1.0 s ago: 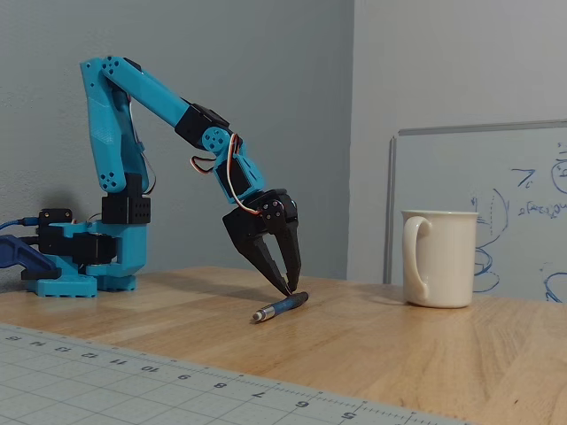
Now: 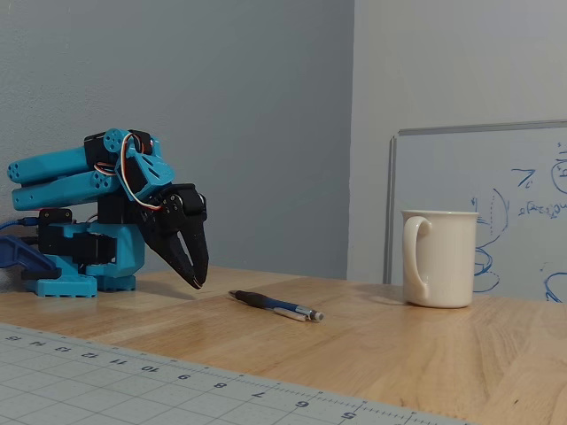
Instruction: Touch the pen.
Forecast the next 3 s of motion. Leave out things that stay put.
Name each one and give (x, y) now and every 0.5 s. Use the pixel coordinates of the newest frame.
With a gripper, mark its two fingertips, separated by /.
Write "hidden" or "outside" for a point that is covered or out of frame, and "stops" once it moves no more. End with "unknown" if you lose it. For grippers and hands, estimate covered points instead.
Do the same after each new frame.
gripper: (201, 286)/(201, 286) (201, 286)/(201, 286) (201, 286)/(201, 286) (221, 239)/(222, 239) (252, 284)/(252, 284) (265, 290)/(265, 290) (265, 290)/(265, 290)

